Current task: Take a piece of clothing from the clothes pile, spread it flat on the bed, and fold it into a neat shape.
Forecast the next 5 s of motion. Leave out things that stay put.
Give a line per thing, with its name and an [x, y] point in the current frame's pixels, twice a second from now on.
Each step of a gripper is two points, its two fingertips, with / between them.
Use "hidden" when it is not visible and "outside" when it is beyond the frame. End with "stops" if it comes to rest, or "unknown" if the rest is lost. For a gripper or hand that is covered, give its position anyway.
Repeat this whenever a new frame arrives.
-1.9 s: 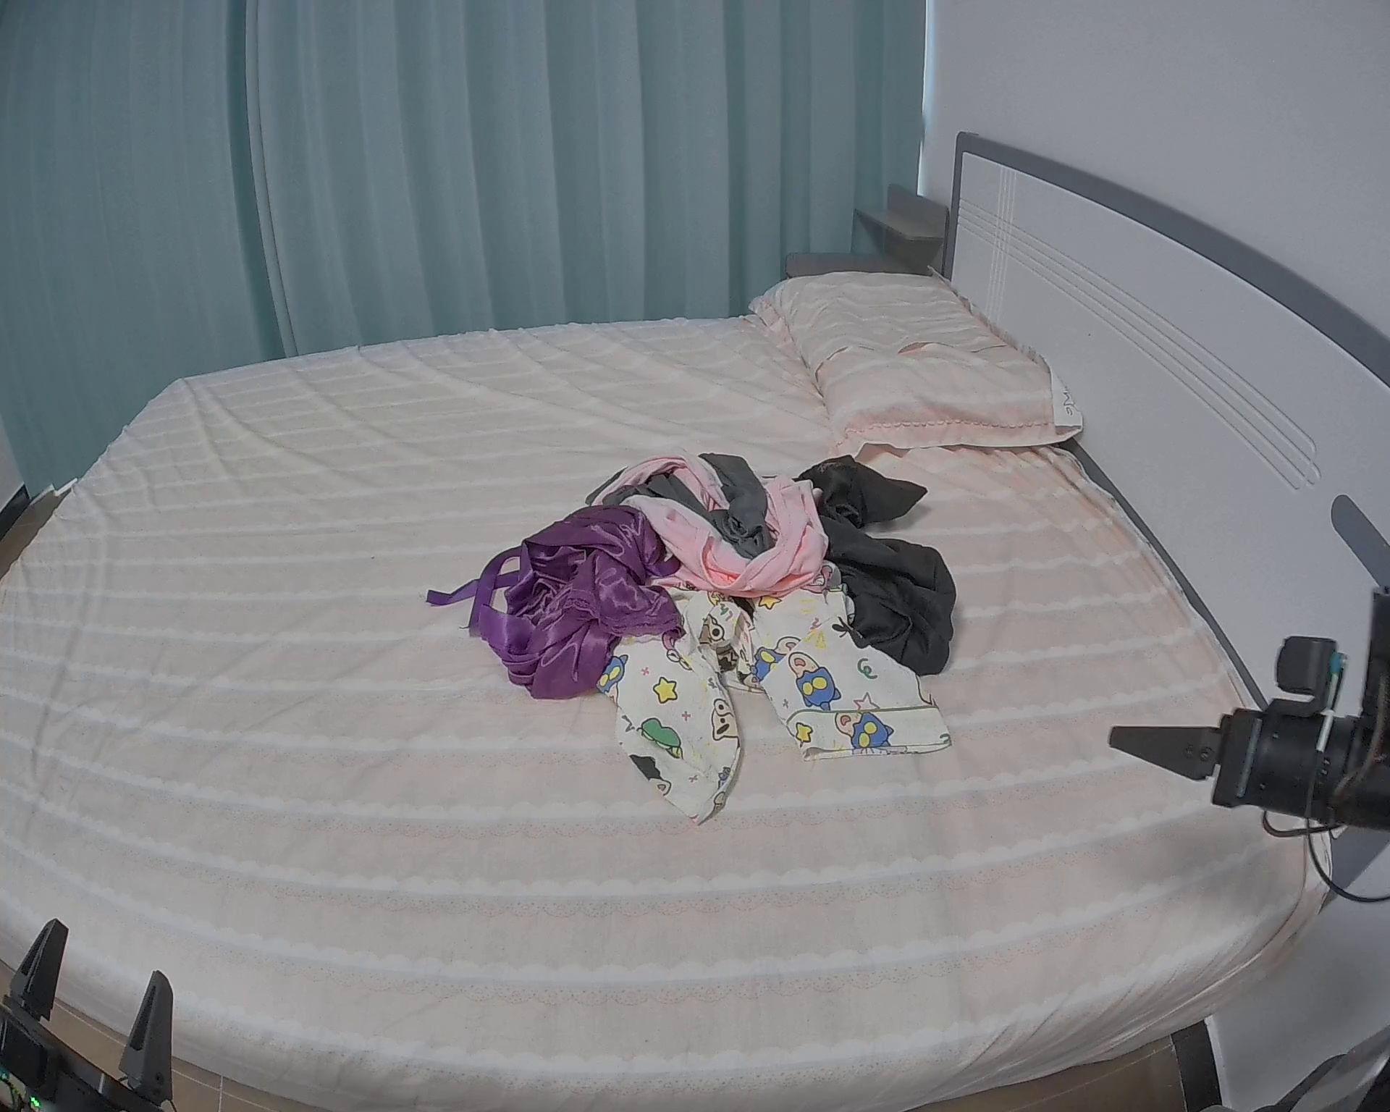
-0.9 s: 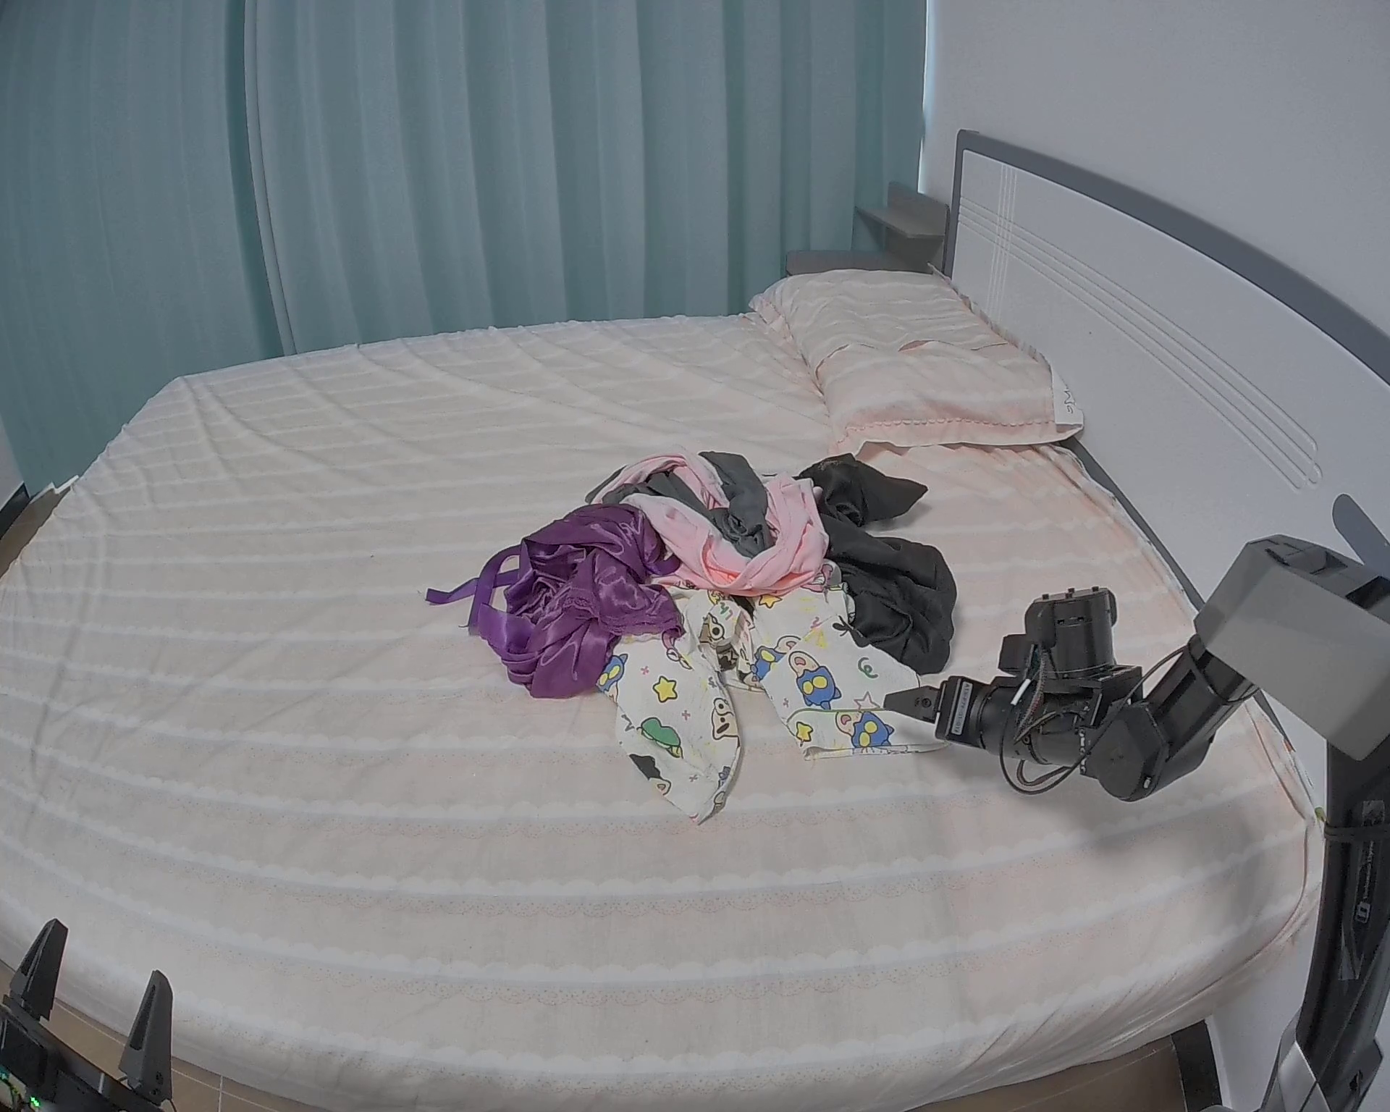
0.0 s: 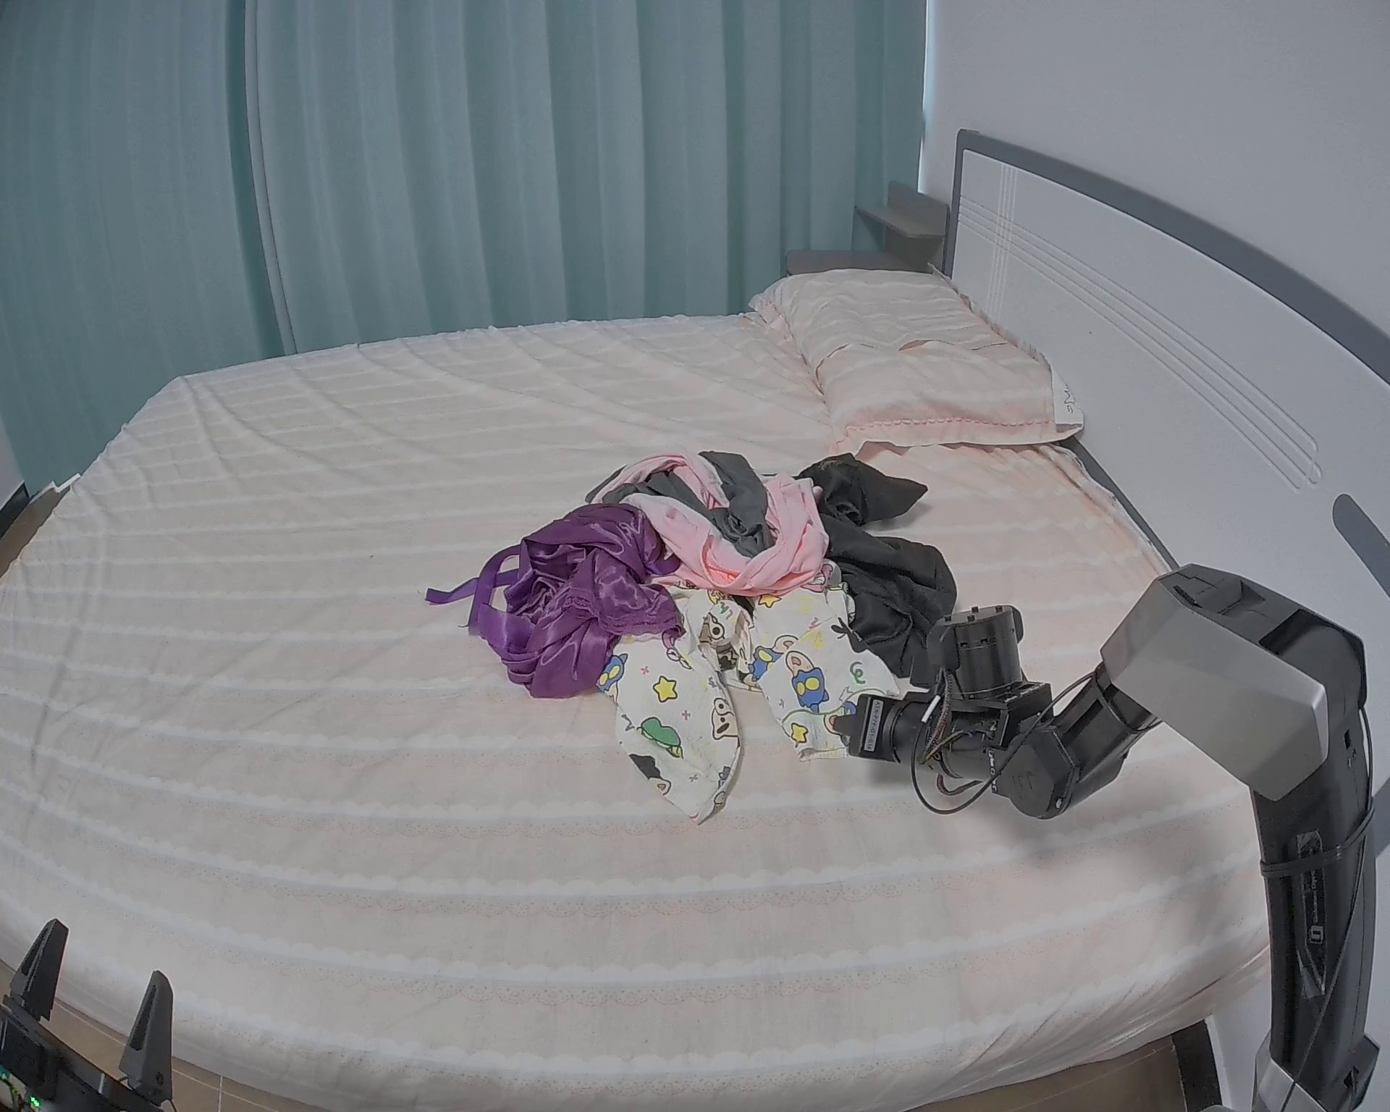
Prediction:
white cartoon-print pajama shirt: [749, 682] [756, 682] [768, 697] [781, 709] [794, 718] [806, 716] stops
robot's left gripper: [62, 924]/[159, 974] [62, 924]/[159, 974] [61, 924]/[159, 974] [5, 871]/[82, 912] [19, 740]/[105, 814] [296, 794]/[403, 873] [472, 823]/[596, 865] [567, 816]/[684, 839] [621, 789]/[728, 798] [645, 784]/[712, 788] [661, 772]/[669, 771]
robot's right gripper: [839, 721]/[858, 724] [866, 717]/[871, 719] [902, 787]/[907, 789] [951, 795]/[955, 796] [983, 745]/[985, 746] [1017, 701]/[1018, 703] [1030, 680]/[1032, 682] [1022, 681]/[1024, 683] stops

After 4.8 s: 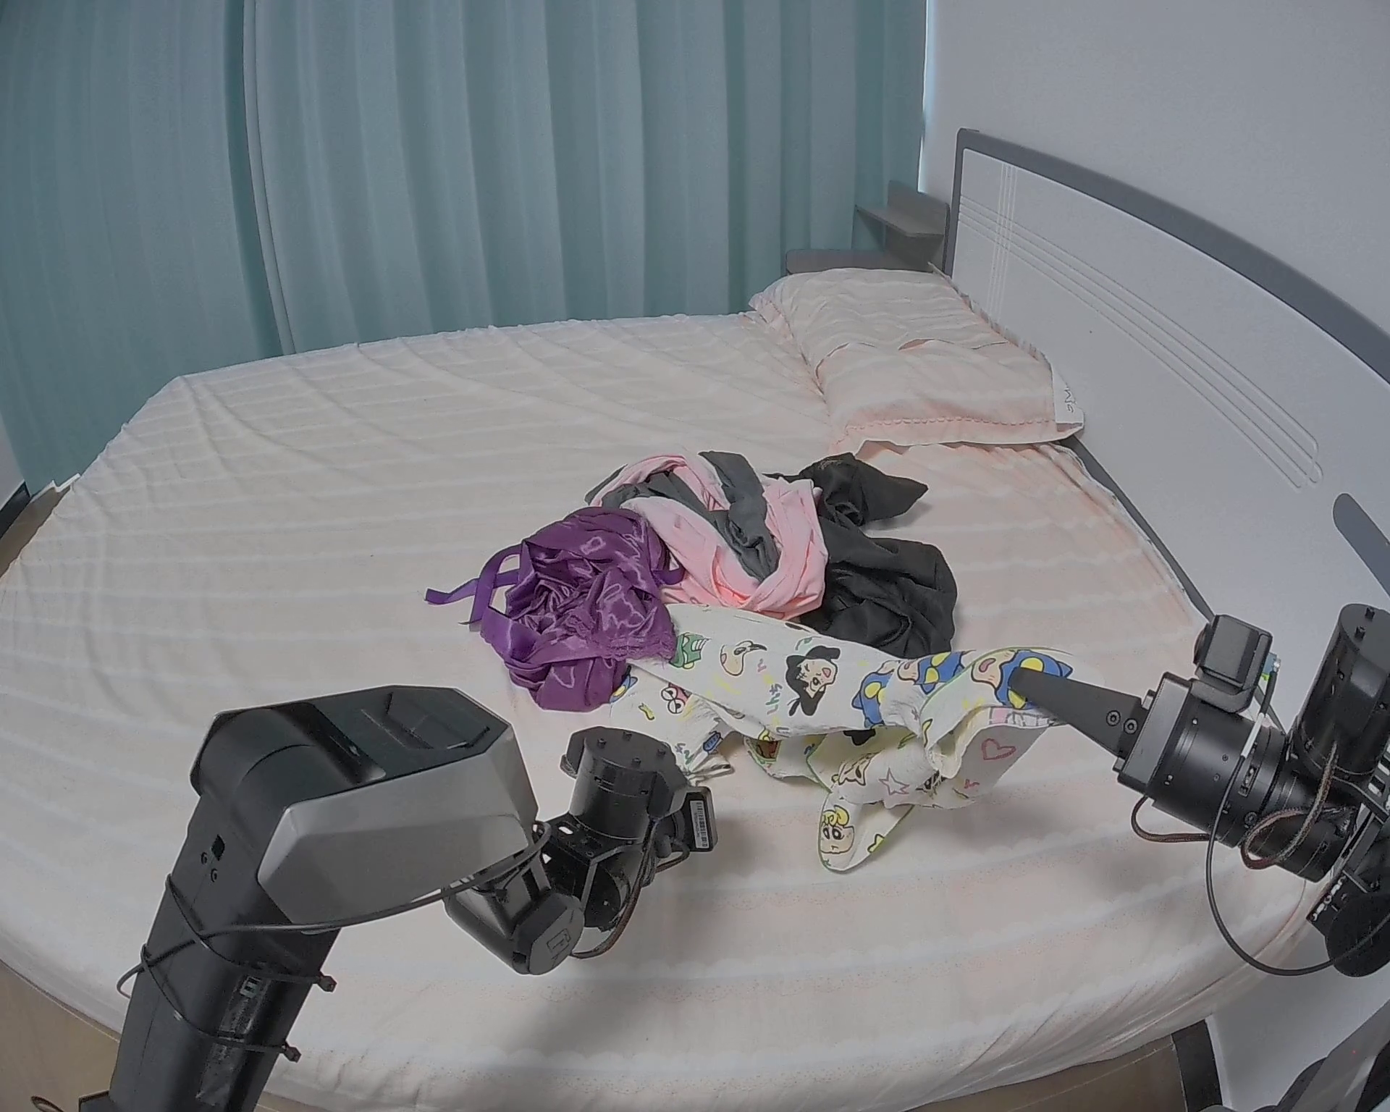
white cartoon-print pajama shirt: [812, 715] [801, 716] [790, 717] [799, 723] [804, 723] [804, 723] [800, 721] [773, 692] [741, 657] [738, 648] [731, 746]
robot's left gripper: [674, 783]/[682, 783] [623, 778]/[630, 778] [603, 758]/[610, 758] [603, 766]/[645, 765] [598, 754]/[702, 750] [644, 749]/[650, 749] [622, 712]/[628, 712] [502, 637]/[509, 636] [409, 602]/[416, 600] [460, 469]/[468, 466] [505, 648]/[512, 645]
robot's right gripper: [1017, 675]/[1020, 678] [1019, 678]/[1021, 681] [1014, 682]/[1016, 684] [1013, 685]/[1015, 687] [1013, 680]/[1015, 683] [1016, 681]/[1018, 683] [1018, 677]/[1021, 679] [1028, 652]/[1030, 655] [1013, 526]/[1015, 530] [932, 407]/[934, 413] [899, 622]/[902, 625]

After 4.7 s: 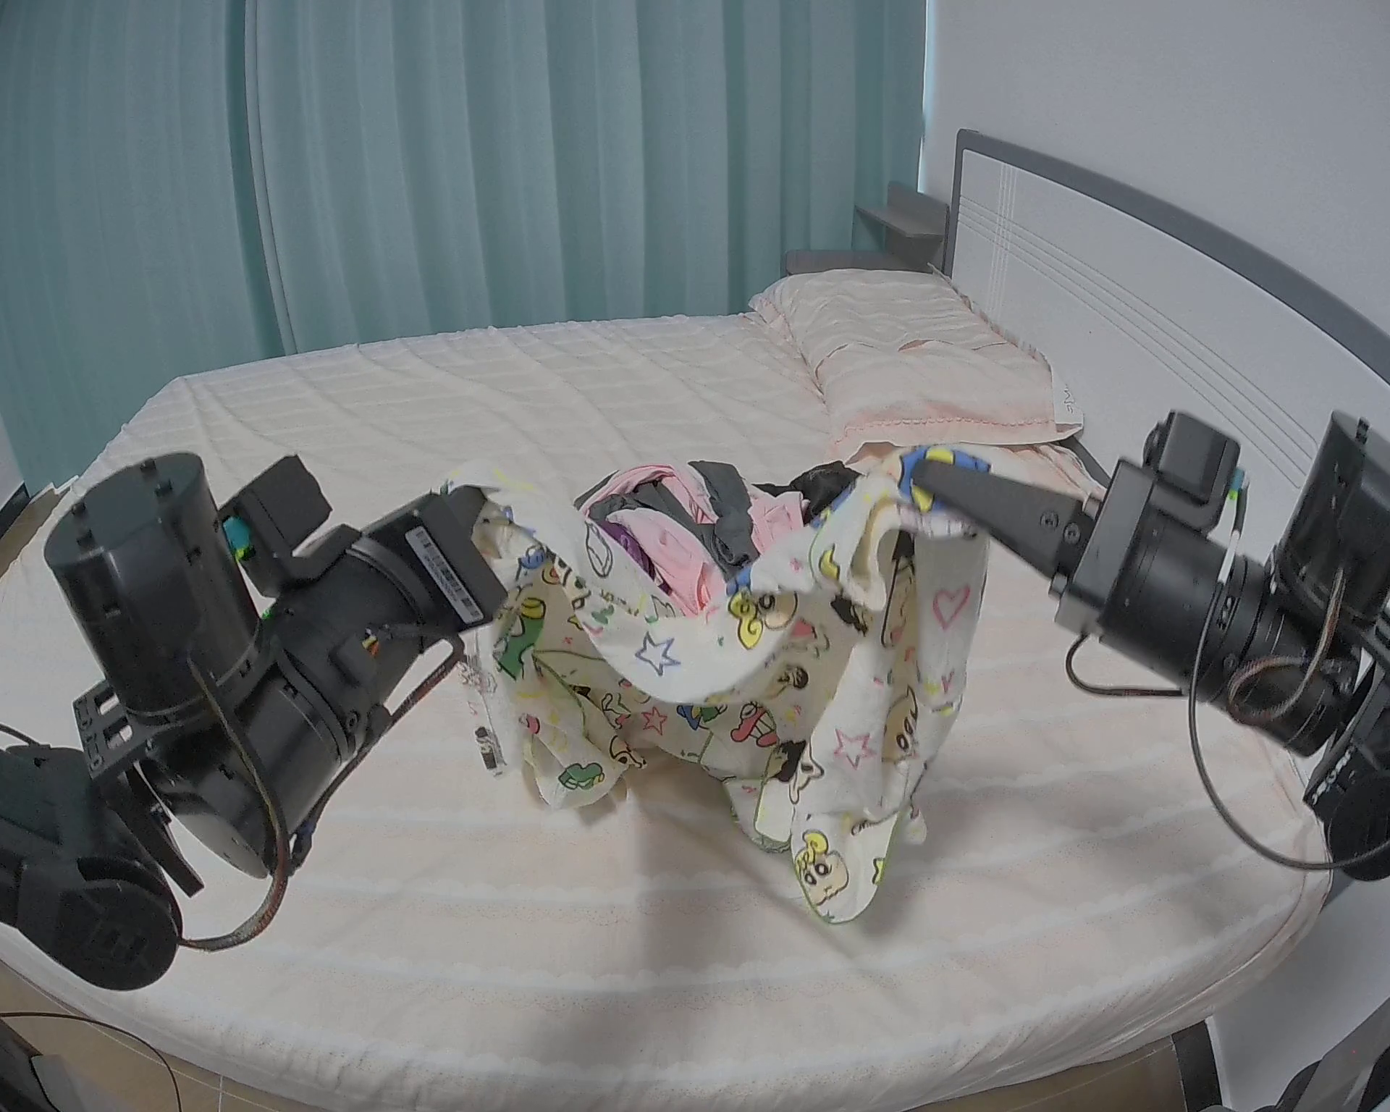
white cartoon-print pajama shirt: [734, 673] [730, 795] [725, 791] [723, 758] [734, 754] [749, 758] [756, 769] [761, 773] [767, 778] [772, 772] [778, 759]
robot's left gripper: [468, 496]/[475, 493] [512, 702]/[519, 700] [509, 767]/[516, 765] [514, 776]/[521, 774] [512, 775]/[519, 772] [495, 750]/[502, 747] [477, 720]/[484, 717] [464, 700]/[471, 697] stops
robot's right gripper: [922, 469]/[924, 474] [896, 665]/[900, 668] [890, 715]/[894, 717] [893, 709]/[897, 711] [903, 693]/[906, 696] [895, 658]/[898, 660] [856, 648]/[859, 651] [822, 628]/[826, 631] [806, 627]/[810, 629] [833, 618]/[837, 620] [914, 611]/[918, 614]

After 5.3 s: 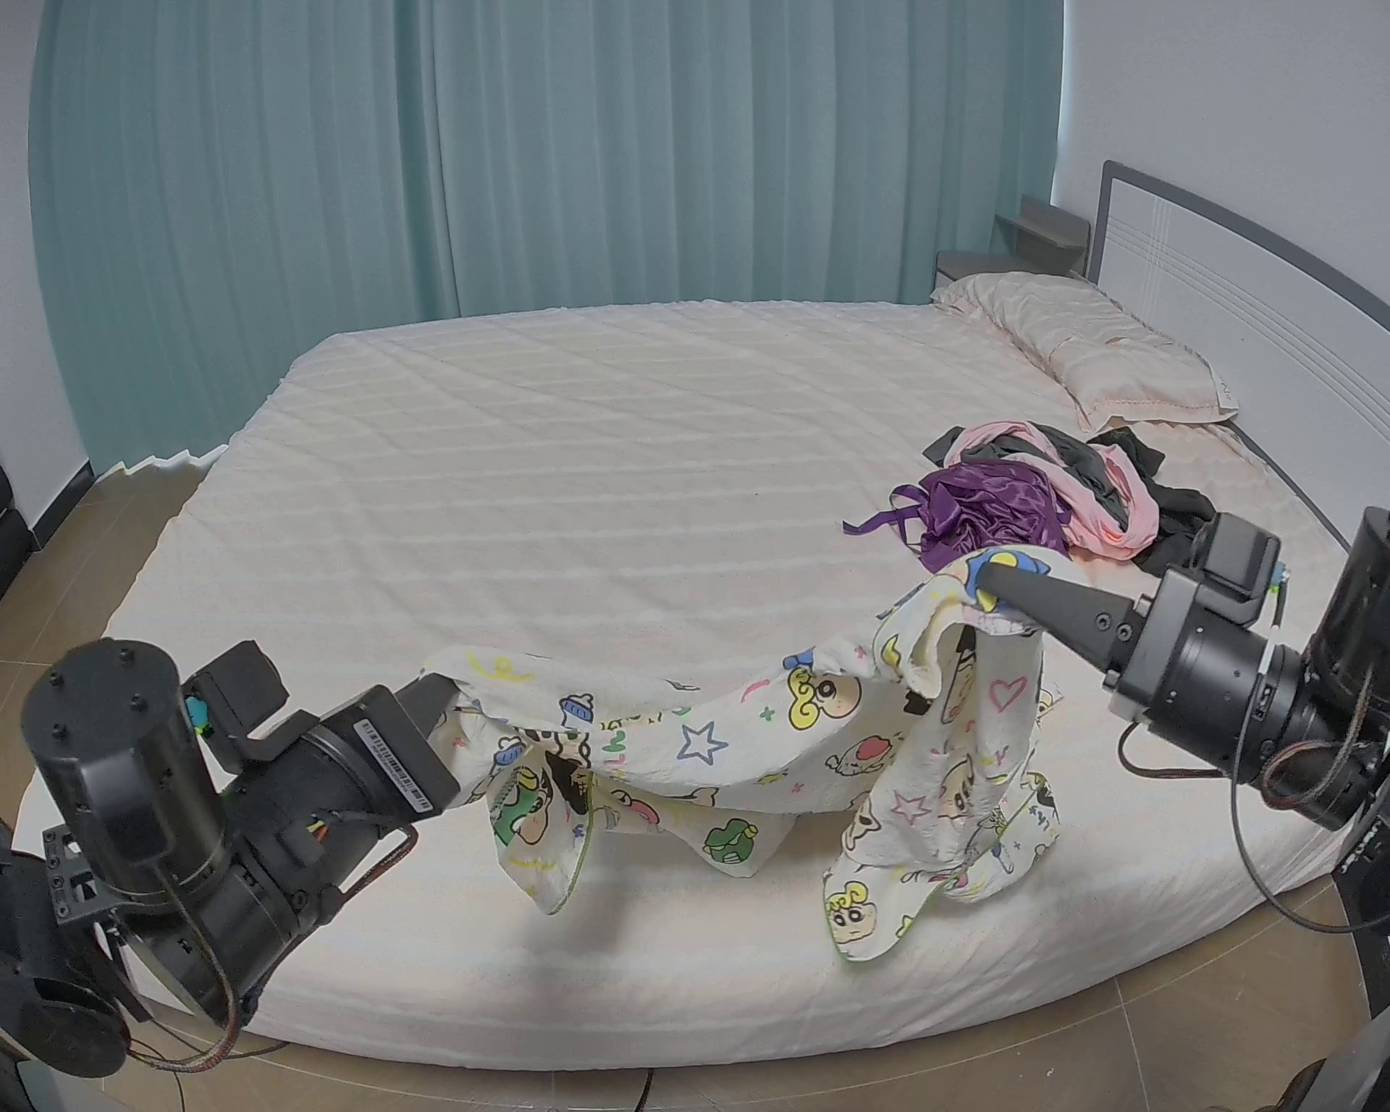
white cartoon-print pajama shirt: [782, 751] [763, 657] [743, 593] [724, 647] [706, 700] [698, 745] [689, 789] [682, 825] stops
robot's left gripper: [440, 679]/[447, 676] [328, 559]/[334, 554] [264, 409]/[270, 402] [390, 450]/[397, 445] [445, 494]/[451, 491] [462, 580]/[474, 574] [411, 601]/[492, 553] [370, 610]/[446, 558] [353, 682]/[428, 615] [387, 855]/[450, 768] [409, 910]/[472, 826]
robot's right gripper: [990, 569]/[993, 573] [1189, 415]/[1185, 421] [1219, 122]/[1218, 131] [1036, 244]/[1040, 250] [981, 317]/[984, 322] [934, 430]/[938, 434] [889, 403]/[943, 470] [901, 492]/[958, 556] [968, 636]/[1022, 700] [1014, 714]/[1054, 782] [1019, 728]/[1056, 798]

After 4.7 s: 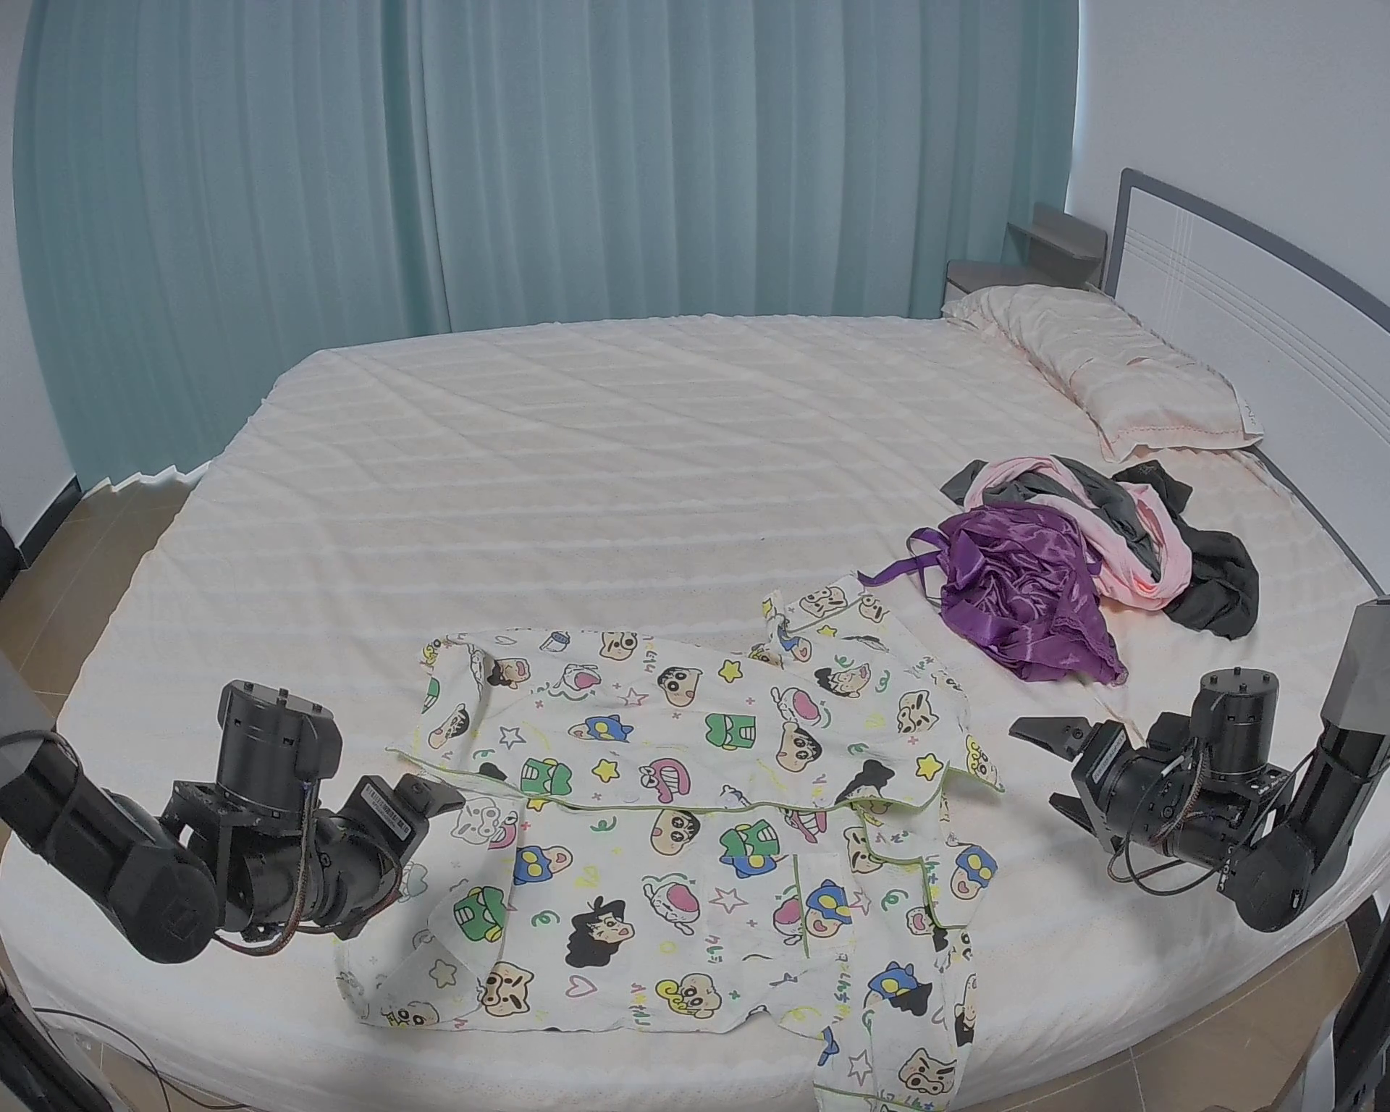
robot's left gripper: [394, 889]/[457, 802] [413, 927]/[478, 846] [425, 925]/[488, 844] [442, 895]/[446, 889] [375, 841]/[378, 836] [332, 810]/[336, 800] [323, 851]/[359, 765] stops
robot's right gripper: [1018, 726]/[1055, 796] [1017, 729]/[1054, 799] [1015, 730]/[1052, 799] [1015, 729]/[1052, 799] [1015, 728]/[1053, 798] [1015, 729]/[1053, 798] [1010, 733]/[1049, 801] [957, 731]/[989, 813] [977, 744]/[983, 767] [973, 697]/[975, 702] [909, 640]/[913, 643]

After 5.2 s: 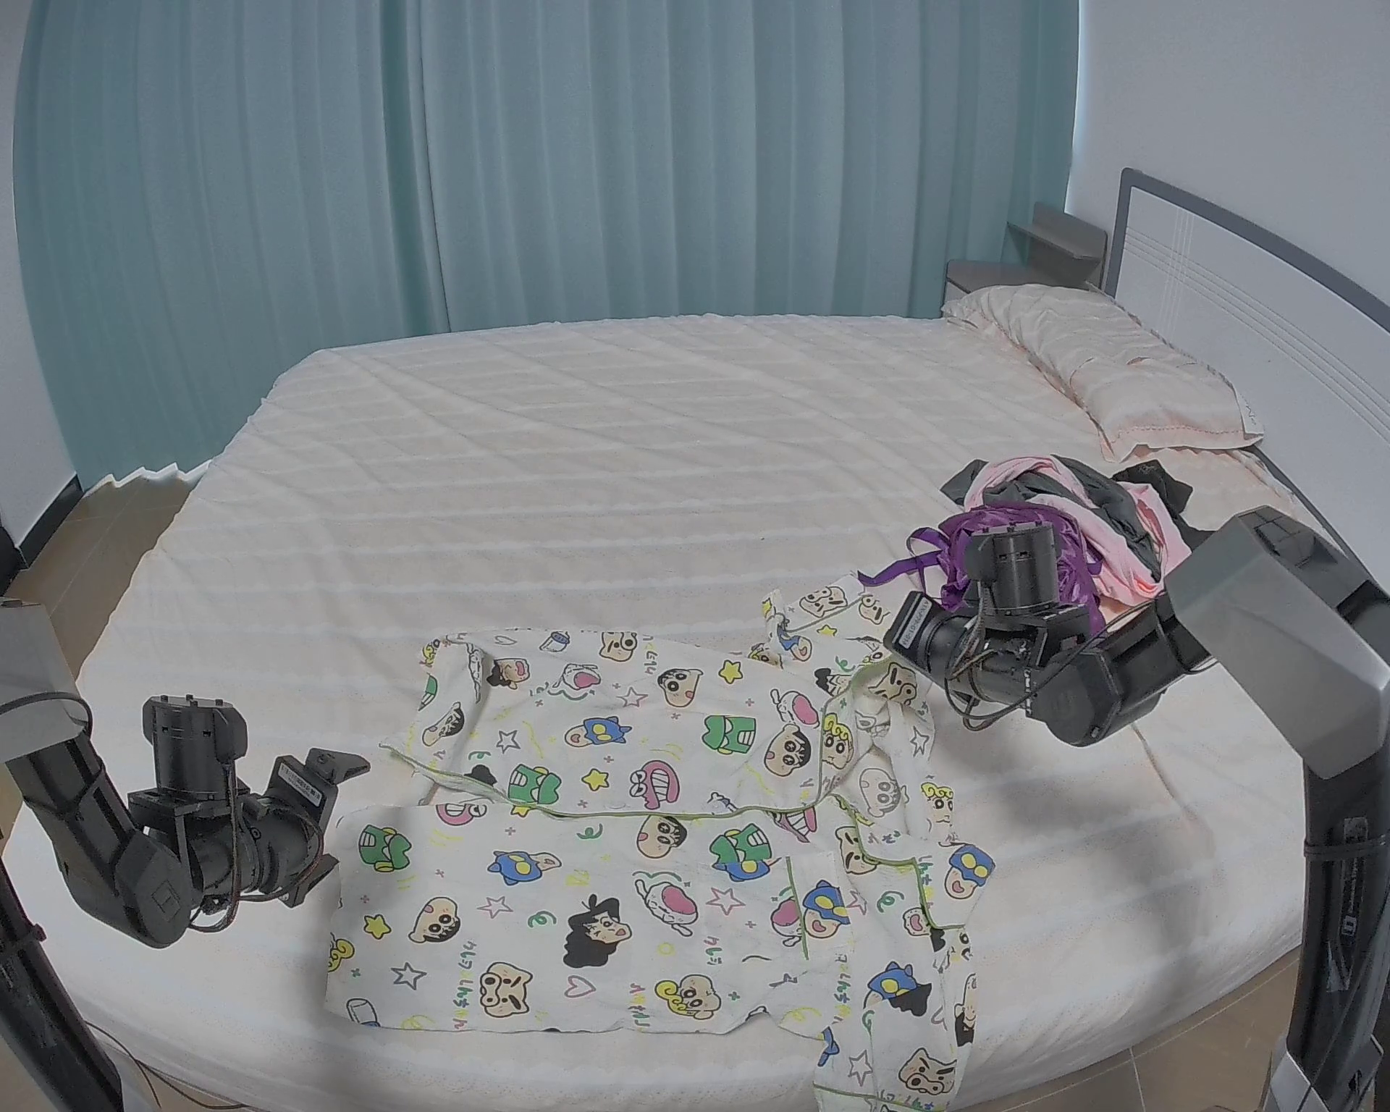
white cartoon-print pajama shirt: [671, 827] [671, 827] [671, 827] [671, 827] [671, 827] [671, 827] [679, 827] [691, 827] [706, 826] [720, 826] [725, 825]
robot's left gripper: [333, 858]/[365, 767] [338, 863]/[372, 773] [339, 864]/[373, 774] [347, 870]/[382, 780] [349, 871]/[384, 781] [349, 870]/[384, 780] [349, 870]/[384, 780] [349, 871]/[384, 781] stops
robot's right gripper: [891, 637]/[895, 640] [863, 631]/[916, 667] [913, 614]/[978, 665] [947, 716]/[1003, 766] [925, 751]/[980, 800] [928, 772]/[944, 788] [949, 774]/[953, 778] [1042, 752]/[1045, 755] [1092, 738]/[1094, 741] [1075, 711]/[1120, 762] [1037, 724]/[1086, 763]

